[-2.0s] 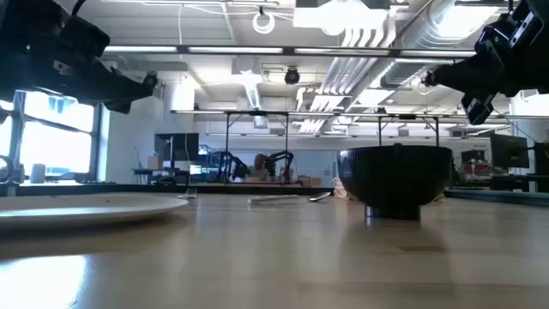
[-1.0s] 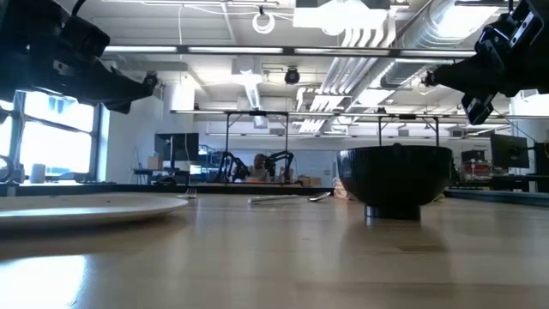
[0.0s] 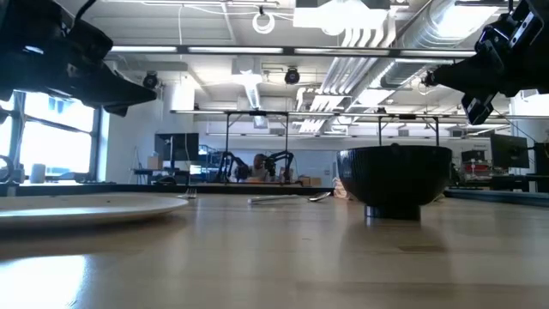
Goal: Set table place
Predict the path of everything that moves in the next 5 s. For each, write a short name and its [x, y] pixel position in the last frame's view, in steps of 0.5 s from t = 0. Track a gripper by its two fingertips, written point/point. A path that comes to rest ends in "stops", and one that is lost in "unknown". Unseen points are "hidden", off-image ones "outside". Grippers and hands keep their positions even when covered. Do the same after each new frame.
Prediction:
black bowl: [395, 180] [395, 180] [395, 180] [395, 180] [395, 180] [395, 180] [395, 180] [395, 180] [344, 118] [316, 52] [308, 66]
robot's left gripper: [158, 97]/[157, 96] [165, 83]/[165, 82] [176, 62]/[176, 62] [194, 53]/[194, 53] [192, 55]/[192, 55] [189, 57]/[189, 57] [189, 56]/[189, 56] [184, 62]/[184, 62] [189, 56]/[189, 56] [229, 15]/[224, 17] [282, 7]/[264, 18]
robot's right gripper: [434, 75]/[434, 75] [429, 70]/[429, 70] [416, 53]/[416, 53] [404, 87]/[404, 87] [385, 127]/[391, 131] [384, 142]/[388, 147] [396, 163]/[400, 167] [395, 177]/[397, 178] [344, 125]/[345, 125] [323, 62]/[323, 62] [325, 62]/[325, 62]

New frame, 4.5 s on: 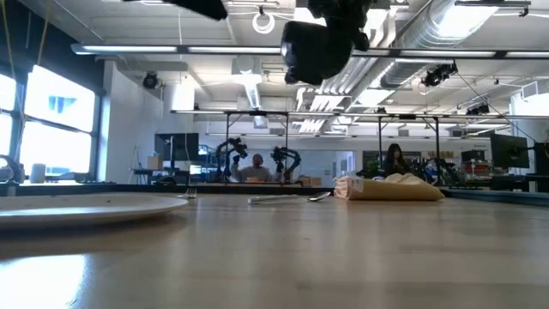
black bowl: [316, 52] [308, 66] [300, 79] [293, 74] [293, 73] [293, 72] [305, 48] [310, 30] [304, 33] [294, 42] [277, 47]
robot's left gripper: [229, 15]/[224, 17] [282, 7]/[264, 18] [280, 13]/[259, 22] [278, 43]/[256, 50] [273, 57]/[254, 62] [264, 62]/[262, 62] [275, 51]/[275, 51] [279, 38]/[279, 38] [273, 37]/[273, 37] [268, 34]/[268, 34] [250, 47]/[250, 47]
robot's right gripper: [323, 62]/[323, 62] [325, 62]/[325, 62] [304, 89]/[304, 89] [298, 84]/[298, 84] [296, 82]/[296, 82] [296, 82]/[296, 82] [301, 55]/[304, 60] [304, 42]/[309, 52] [303, 40]/[307, 50] [305, 38]/[307, 47] [309, 12]/[311, 23]

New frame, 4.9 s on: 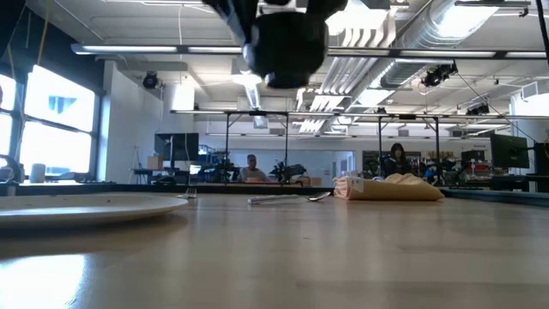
black bowl: [286, 48] [242, 44] [199, 41] [154, 31] [99, 24] [76, 45] [98, 92] [56, 160] [72, 142] [60, 120] [56, 134]
robot's left gripper: [249, 43]/[249, 43] [238, 61]/[238, 61] [191, 44]/[191, 44] outside outside [55, 21]/[55, 21] [112, 82]/[112, 82] [72, 149]/[72, 149] [77, 120]/[77, 120] [64, 96]/[64, 96] [50, 113]/[50, 113]
robot's right gripper: [306, 21]/[308, 31] [350, 0]/[355, 8] outside [364, 1]/[369, 4] outside/[371, 4] outside outside outside outside outside outside

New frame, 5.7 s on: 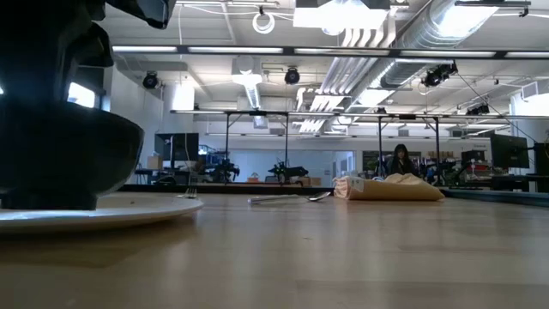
black bowl: [50, 154] [49, 160] [48, 162] [48, 162] [48, 162] [48, 162] [48, 162] [48, 162] [48, 162] [114, 143] [121, 167]
white plate: [57, 214] [57, 214] [57, 214] [57, 214] [57, 214] [57, 214] [57, 214] [57, 214] [57, 214] [91, 192] [106, 210]
robot's left gripper: [50, 138]/[48, 137] [84, 124]/[75, 120] [113, 26]/[113, 22] [137, 7]/[139, 2] outside outside stops
robot's right gripper: outside outside outside [347, 65]/[345, 75] [267, 65]/[267, 65] [205, 153]/[205, 153] [181, 188]/[181, 188] [160, 187]/[160, 187] [184, 205]/[184, 205] [210, 215]/[210, 215] [219, 185]/[219, 185]

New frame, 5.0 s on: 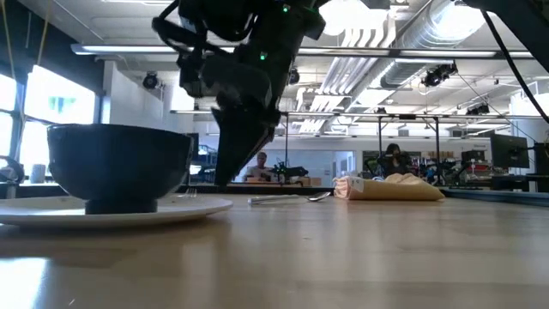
black bowl: [121, 167] [121, 167] [121, 167] [129, 168] [167, 169] [206, 170] [206, 170] [220, 170] [244, 171] [250, 172] [250, 172]
white plate: [106, 210] [106, 210] [106, 210] [115, 210] [155, 211] [196, 211] [196, 211] [213, 211] [243, 211] [251, 211] [252, 211]
robot's left gripper: outside outside outside outside [53, 209]/[53, 209] [127, 189]/[127, 189] [88, 182]/[88, 182] [95, 211]/[95, 211] [145, 202]/[145, 202] [117, 198]/[117, 198] [140, 218]/[140, 218]
robot's right gripper: [219, 185]/[219, 185] [271, 85]/[271, 85] [317, 6]/[317, 6] outside outside outside outside outside outside outside outside

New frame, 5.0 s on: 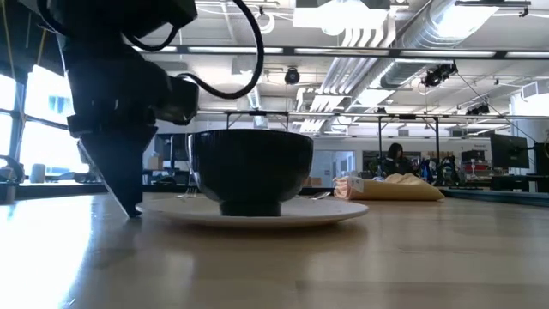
black bowl: [250, 172] [301, 172] [340, 173] [345, 173] [345, 173] [347, 174] [352, 175] [355, 175] stops
white plate: [252, 211] [314, 212] [362, 212] [369, 212] [369, 212] [370, 211] [373, 208] stops
robot's left gripper: [144, 218]/[144, 218] [219, 215]/[219, 215] [236, 149]/[236, 149] outside outside outside outside outside stops
robot's right gripper: outside outside outside outside [288, 71]/[288, 71] [268, 257]/[268, 257] [326, 232]/[326, 232] [335, 218]/[335, 218] [320, 185]/[320, 185] [341, 43]/[341, 43] [337, 109]/[337, 109]

